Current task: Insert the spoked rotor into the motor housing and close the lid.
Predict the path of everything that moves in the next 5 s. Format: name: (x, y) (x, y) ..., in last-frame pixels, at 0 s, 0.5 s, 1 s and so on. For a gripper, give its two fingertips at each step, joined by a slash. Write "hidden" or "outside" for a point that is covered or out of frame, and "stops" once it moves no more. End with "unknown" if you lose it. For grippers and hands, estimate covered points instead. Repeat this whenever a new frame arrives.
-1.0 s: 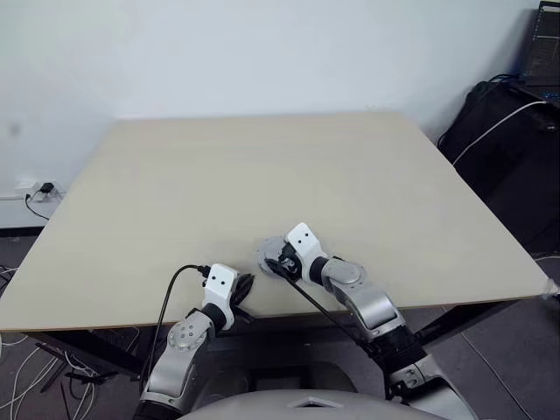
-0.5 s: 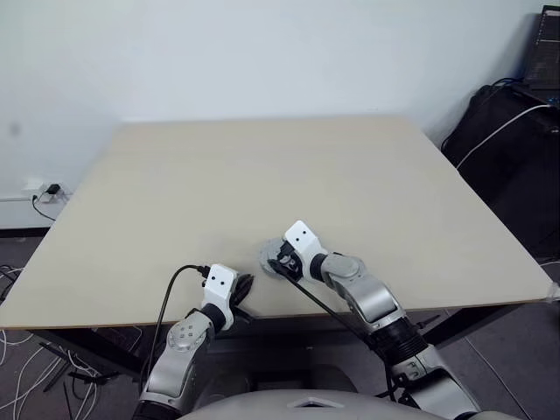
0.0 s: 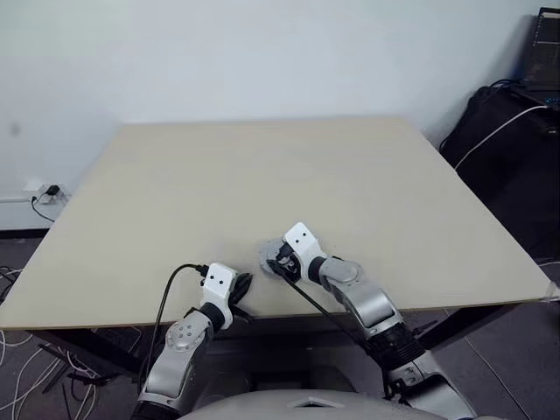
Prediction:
left gripper: (249, 273)/(252, 276) (242, 234)/(245, 236) (263, 242)/(265, 246) (265, 247)/(267, 250) (270, 249)/(270, 252) (271, 250)/(272, 253) (270, 250)/(271, 254) (268, 251)/(269, 255) (263, 254)/(263, 257) stops
right gripper: (267, 261)/(286, 244) (267, 260)/(286, 245) (266, 260)/(286, 245) (267, 260)/(286, 245) (284, 255)/(309, 243) (303, 240)/(325, 238) (285, 260)/(289, 266) (288, 253)/(300, 273) (290, 267)/(295, 276) (286, 271)/(291, 280) (285, 270)/(291, 280)

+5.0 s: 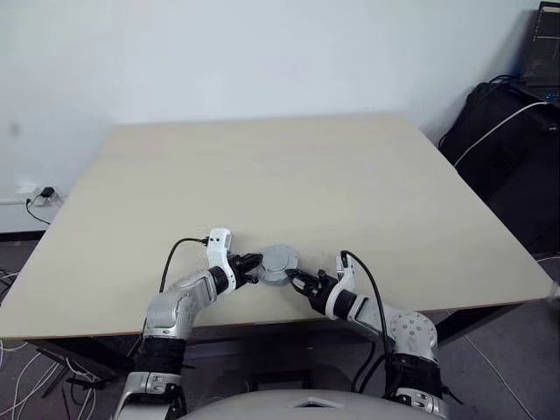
gray round lid: (277, 262) (274, 252) (271, 241) (264, 241) (260, 251) (258, 255) (252, 238) (246, 222) (241, 212) (240, 216) (238, 220)
gray round motor housing: (277, 267) (274, 257) (271, 248) (264, 248) (261, 257) (258, 260) (252, 243) (246, 226) (241, 217) (240, 221) (238, 225)
left gripper: (262, 255)/(261, 260) (258, 251)/(258, 258) (255, 248)/(256, 255) (255, 247)/(255, 256) (258, 250)/(255, 263) (258, 248)/(254, 264) (253, 231)/(251, 245) (249, 213)/(247, 227) (239, 207)/(242, 219) (207, 230)/(227, 235) (175, 253)/(212, 252)
right gripper: (285, 270)/(291, 280) (284, 262)/(288, 272) (283, 254)/(285, 264) (278, 255)/(280, 265) (275, 259)/(281, 271) (276, 260)/(286, 272) (280, 261)/(298, 261) (284, 261)/(311, 251) (288, 261)/(320, 245) (299, 259)/(331, 247) (309, 256)/(342, 249)

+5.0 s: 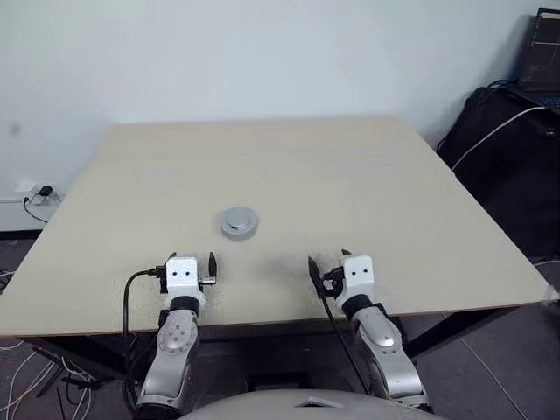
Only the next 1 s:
left gripper: (175, 253)/(212, 252) (183, 248)/(219, 247) (190, 247)/(225, 247)
right gripper: (309, 256)/(342, 249) (322, 254)/(357, 250) (333, 255)/(369, 254)

